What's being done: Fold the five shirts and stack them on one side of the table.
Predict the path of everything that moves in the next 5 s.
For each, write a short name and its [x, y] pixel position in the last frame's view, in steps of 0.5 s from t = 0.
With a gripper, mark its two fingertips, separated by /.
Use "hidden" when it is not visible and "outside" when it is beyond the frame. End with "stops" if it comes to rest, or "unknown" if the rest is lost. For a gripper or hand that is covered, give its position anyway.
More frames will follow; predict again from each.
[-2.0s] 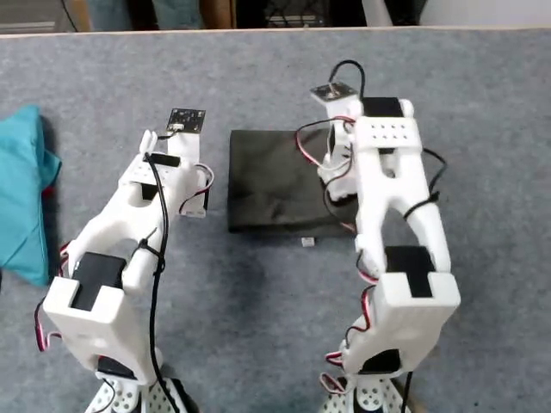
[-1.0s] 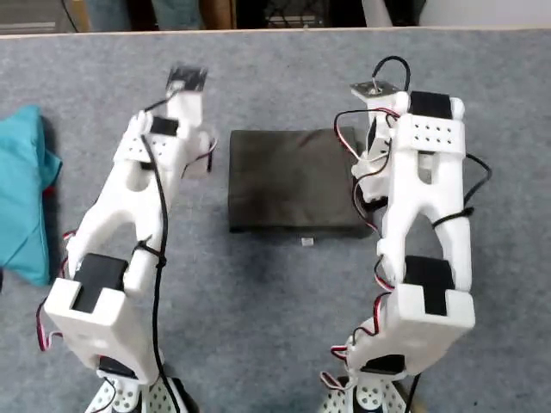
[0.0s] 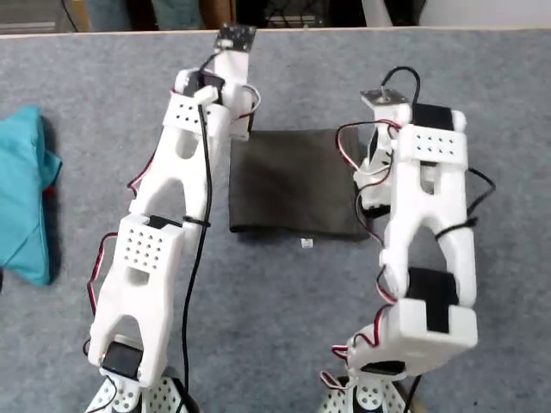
dark olive folded shirt: [297, 182] [297, 182] [297, 182] [297, 181] [329, 177] [362, 173] [412, 181] [418, 182] stops
left gripper: [223, 141]/[237, 145] [235, 151]/[250, 155] [212, 183]/[226, 188] [178, 226]/[189, 229] [177, 227]/[189, 230] [176, 228]/[189, 231] [141, 211]/[157, 209] [69, 221]/[99, 209] [38, 228]/[65, 216] [84, 221]/[102, 218] [107, 225]/[130, 221]
right gripper: [368, 214]/[381, 216] [364, 216]/[384, 221] [335, 205]/[367, 214] [336, 212]/[348, 213] [370, 196]/[380, 199] [404, 181]/[412, 184] [453, 190]/[461, 195] [466, 190]/[483, 208] [482, 179]/[505, 205] [511, 172]/[531, 199] [536, 178]/[549, 207]

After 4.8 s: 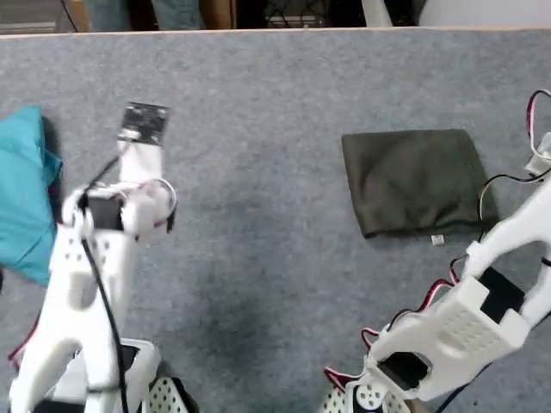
teal printed T-shirt: [19, 194] [19, 194] [19, 192] [62, 206] [133, 231] [191, 249] [196, 240] [202, 231] [217, 206] stops
left gripper: [150, 222]/[169, 226] [62, 237]/[92, 226] [36, 237]/[54, 228] [50, 223]/[68, 216] [69, 207]/[103, 196] [81, 195]/[126, 180] [63, 195]/[99, 182] [45, 195]/[71, 183] [45, 188]/[69, 178] [40, 193]/[64, 182] [43, 199]/[67, 188]
right gripper: [536, 176]/[549, 206] [515, 178]/[535, 203] [492, 175]/[517, 196] [447, 169]/[475, 182] [380, 163]/[414, 165] [322, 162]/[358, 156] [298, 183]/[321, 178] [273, 205]/[285, 200] [290, 173]/[300, 169] [294, 156]/[324, 147] [275, 256]/[300, 241]

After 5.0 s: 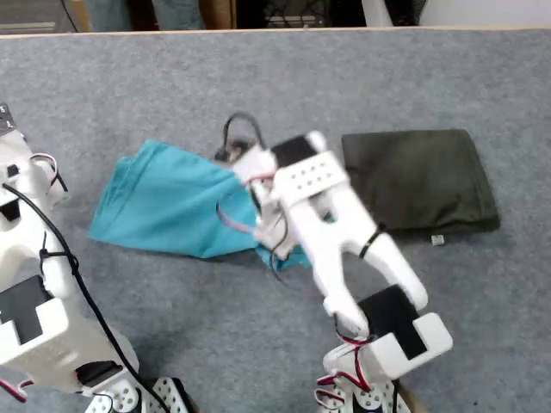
teal printed T-shirt: [217, 207] [216, 211] [209, 211] [202, 209] [227, 212] [228, 214] [226, 214] [226, 214] [226, 214] [222, 216] [216, 221]
right gripper: [275, 256]/[300, 241] [266, 260]/[277, 252] [272, 228]/[281, 223] [282, 187]/[292, 182] [343, 209]/[360, 205] [305, 227]/[327, 217] [298, 233]/[320, 222] [338, 224]/[360, 216] [277, 258]/[297, 244] [248, 271]/[260, 260] [246, 271]/[257, 263]

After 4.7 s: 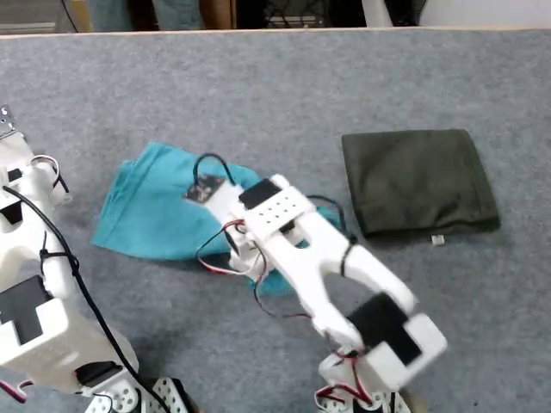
teal printed T-shirt: [220, 218] [214, 224] [209, 230] [209, 231] [209, 218] [221, 229] [239, 242] [258, 246] stops
left gripper: [45, 200]/[69, 190] [45, 201]/[69, 192] [45, 202]/[69, 194] [45, 202]/[69, 194] [45, 202]/[69, 194] [45, 202]/[69, 194] [45, 202]/[69, 194] [38, 205]/[60, 195] [21, 212]/[38, 199] stops
right gripper: [248, 268]/[257, 261] [245, 274]/[258, 264] [245, 287]/[262, 274] [259, 294]/[269, 285] [265, 241]/[273, 235] [280, 224]/[289, 218] [309, 229]/[320, 223] [327, 255]/[345, 242] [261, 303]/[276, 279] [236, 328]/[248, 301] [229, 326]/[240, 303]

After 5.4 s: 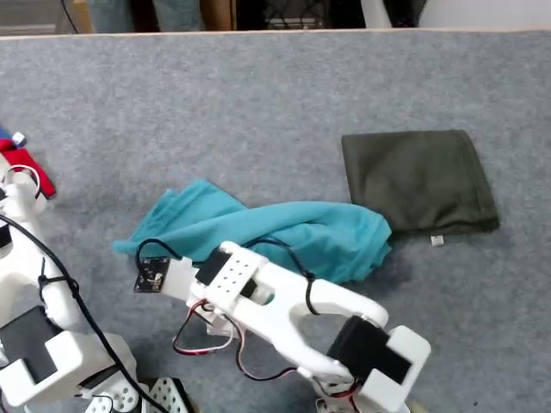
teal printed T-shirt: [258, 246] [257, 243] [255, 231] [280, 208] [307, 194] [313, 190] [313, 189] [304, 185] [298, 193] [283, 200] [259, 200]
left gripper: [21, 215]/[38, 202] [21, 215]/[38, 202] [21, 215]/[38, 202] [53, 200]/[75, 189] [139, 198]/[162, 203] [197, 211]/[213, 222] [220, 224]/[228, 229] [187, 190]/[196, 194] [147, 204]/[156, 207] [135, 214]/[145, 217] [133, 198]/[146, 198]
right gripper: [224, 321]/[233, 304] [229, 298]/[235, 287] [241, 251]/[248, 243] [325, 155]/[334, 149] [383, 93]/[393, 89] [389, 79]/[399, 76] [390, 78]/[399, 75] [397, 76]/[407, 73] [409, 74]/[422, 69] [360, 74]/[372, 69] [294, 78]/[303, 75]

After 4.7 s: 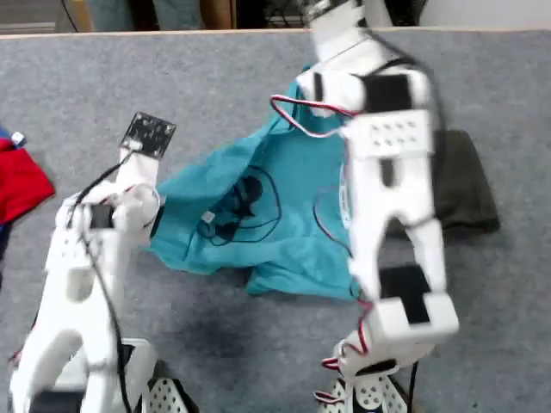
teal printed T-shirt: [272, 202] [251, 198] [249, 200] [250, 200] [251, 200] [251, 200] [245, 194] [236, 184] [223, 165] [250, 144] [217, 197]
left gripper: [147, 217]/[157, 219] [124, 185]/[139, 183] [110, 171]/[135, 169] [124, 180]/[144, 186] [138, 190]/[154, 202] [150, 199]/[160, 214] [132, 181]/[139, 187] [102, 150]/[111, 152] [62, 113]/[72, 111] outside [2, 155]/[13, 155]
right gripper: [304, 75]/[314, 71] [287, 81]/[296, 77] [285, 92]/[294, 89] [285, 92]/[294, 89] [285, 92]/[294, 89] [285, 92]/[294, 89] [287, 83]/[297, 80] [291, 69]/[301, 66] [307, 34]/[318, 31] [440, 9]/[466, 3] [347, 10]/[366, 4]

